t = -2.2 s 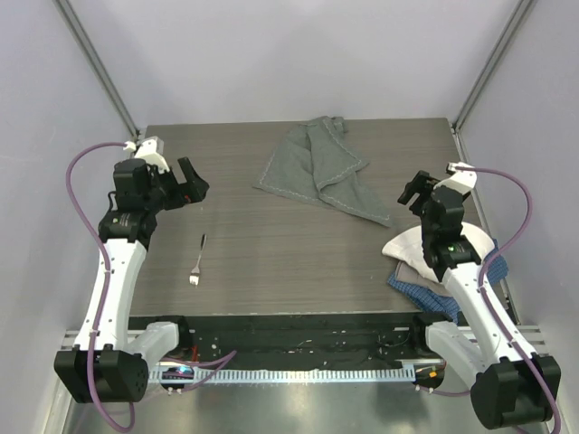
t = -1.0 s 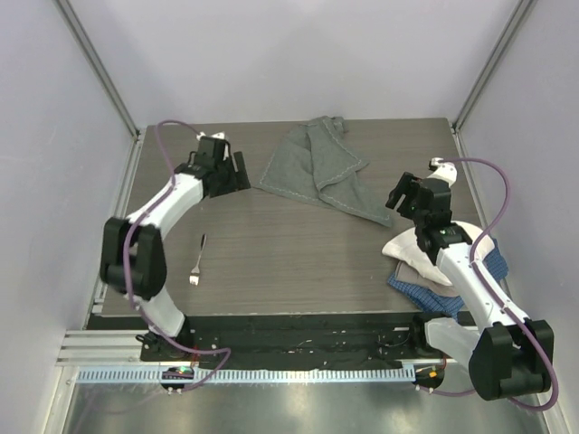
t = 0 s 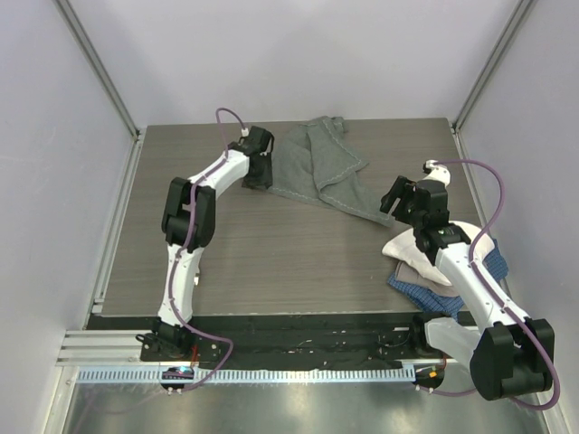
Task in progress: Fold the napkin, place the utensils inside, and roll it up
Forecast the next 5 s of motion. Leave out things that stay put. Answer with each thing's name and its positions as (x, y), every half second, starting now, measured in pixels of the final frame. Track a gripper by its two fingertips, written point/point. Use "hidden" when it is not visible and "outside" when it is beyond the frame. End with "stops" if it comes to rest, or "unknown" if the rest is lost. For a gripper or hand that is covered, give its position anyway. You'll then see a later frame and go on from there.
grey-green napkin: (321, 171) (320, 171) (317, 172) (285, 185) (255, 197) (253, 198) (253, 198) (270, 198) (289, 198) stops
robot's left gripper: (253, 187)/(267, 186) (253, 186)/(266, 185) (261, 182)/(261, 182) (220, 182)/(220, 181) (204, 193)/(204, 192) (210, 195)/(210, 195) (206, 194)/(207, 194) (193, 196)/(194, 196) stops
robot's right gripper: (383, 199)/(406, 207) (381, 200)/(403, 208) (377, 202)/(399, 209) (334, 215)/(356, 215) (310, 199)/(329, 199) (292, 205)/(310, 204) (297, 200)/(305, 199) (331, 179)/(331, 179) (361, 153)/(378, 153) (325, 251)/(342, 249) (317, 263)/(334, 262)

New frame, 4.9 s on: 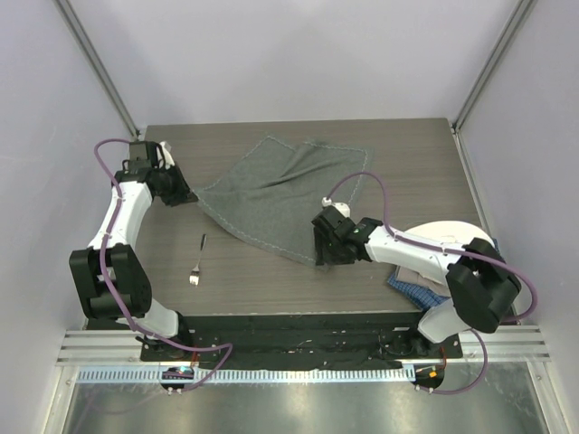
grey-green napkin: (289, 198) (289, 198) (283, 189) (271, 163) (276, 144) (284, 156) (290, 122) (291, 119) (294, 203) (290, 225) (277, 219)
robot's left gripper: (196, 198)/(196, 198) (196, 198)/(197, 198) (195, 192)/(196, 192) (169, 109)/(169, 108) (141, 79)/(141, 79) (172, 71)/(173, 71) (189, 61)/(189, 61) (201, 140)/(201, 140) (202, 245)/(216, 234) (183, 202)/(205, 190) (185, 204)/(207, 193)
robot's right gripper: (319, 262)/(335, 261) (319, 268)/(332, 267) (325, 252)/(325, 252) (355, 140)/(356, 140) (411, 94)/(412, 94) (392, 73)/(392, 73) (387, 49)/(387, 49) (384, 153)/(385, 153) (372, 241)/(372, 241) (365, 242)/(365, 242) (293, 196)/(293, 196)

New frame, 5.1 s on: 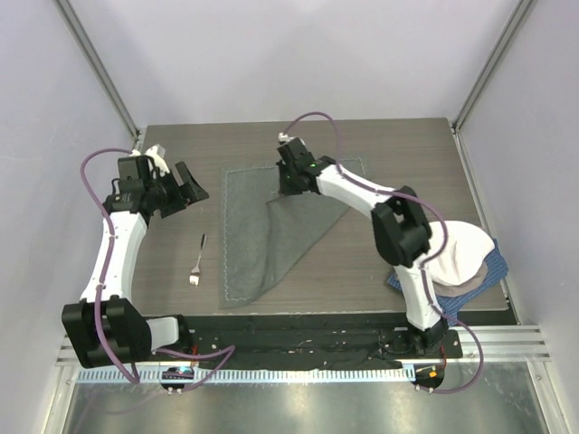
grey-green napkin: (276, 219) (272, 215) (269, 211) (265, 207) (263, 206) (262, 207) (262, 207) (262, 207) (262, 207) (263, 207) (267, 206)
robot's left gripper: (185, 205)/(207, 194) (186, 207)/(208, 196) (187, 207)/(207, 196) (188, 207)/(208, 196) (188, 207)/(208, 195) (189, 208)/(208, 196) (203, 212)/(222, 202) stops
robot's right gripper: (282, 192)/(283, 192) (249, 179)/(249, 179) (238, 169)/(238, 169) (233, 167)/(233, 167) (230, 165)/(230, 165) (224, 168)/(239, 169) (297, 132)/(314, 137) (334, 153)/(350, 161) (336, 150)/(351, 158) (342, 148)/(352, 154) (354, 155)/(354, 155)

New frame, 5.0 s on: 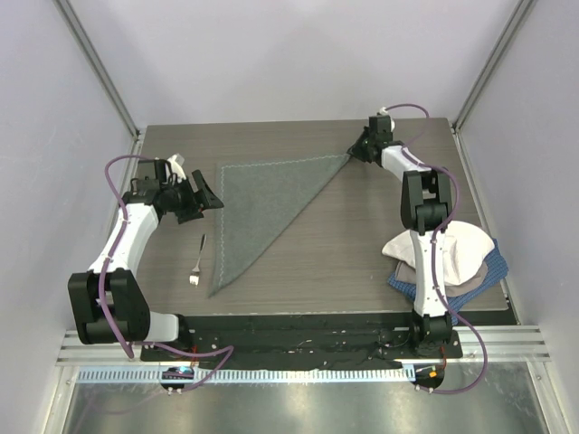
grey-green napkin: (265, 206) (292, 201) (312, 197) stops
silver fork: (198, 260) (198, 260) (198, 260) (198, 260) (199, 261) (200, 260) (212, 239) (266, 211) (302, 209) (314, 216) (318, 216)
robot's left gripper: (204, 214)/(222, 204) (205, 214)/(223, 204) (194, 230)/(214, 219) (192, 254)/(206, 246) (194, 271)/(207, 265) (202, 269)/(203, 268) (202, 237)/(203, 237) (269, 211)/(269, 211) (300, 213)/(300, 213) (311, 221)/(311, 221) (316, 220)/(316, 220)
robot's right gripper: (351, 153)/(351, 154) (393, 171)/(394, 171) (409, 177)/(419, 187) (410, 156)/(422, 167) (404, 164)/(416, 174) (403, 161)/(414, 171) (401, 163)/(412, 172) (404, 158)/(415, 168) stops

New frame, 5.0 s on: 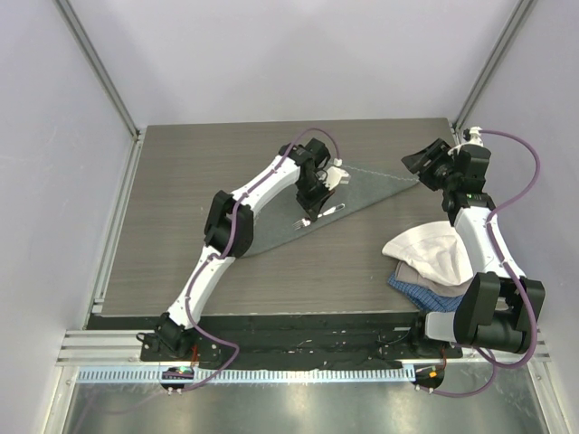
robot's left gripper: (316, 220)/(316, 220) (321, 215)/(321, 215) (321, 203)/(332, 213) (285, 170)/(305, 182) (207, 198)/(232, 196) (205, 192)/(229, 189) stops
robot's right gripper: (404, 159)/(416, 169) (404, 160)/(415, 170) (404, 162)/(417, 172) (410, 167)/(424, 179) (420, 174)/(431, 186) (420, 170)/(428, 180) (420, 170)/(427, 178) (419, 172)/(427, 183) (418, 172)/(424, 182) (416, 172)/(420, 179) (416, 173)/(419, 177)

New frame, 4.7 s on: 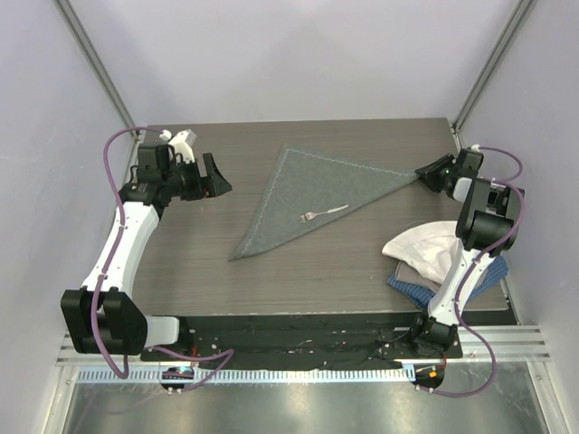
grey-green napkin: (313, 196) (313, 196) (312, 196) (310, 196) (302, 198) (293, 200) stops
robot's left gripper: (209, 190)/(231, 186) (209, 189)/(231, 186) (209, 190)/(231, 186) (212, 200)/(233, 194) (212, 234)/(232, 222) (214, 255)/(232, 241) (216, 257)/(231, 243) (220, 263)/(233, 249) (224, 258)/(235, 243) (229, 260)/(238, 247) (234, 259)/(238, 253)
robot's right gripper: (416, 172)/(419, 178) (417, 174)/(418, 176) (416, 176)/(416, 177) (395, 157)/(395, 157) (340, 179)/(340, 179) (316, 203)/(316, 203) (301, 214)/(302, 214) (293, 214)/(307, 213) stops

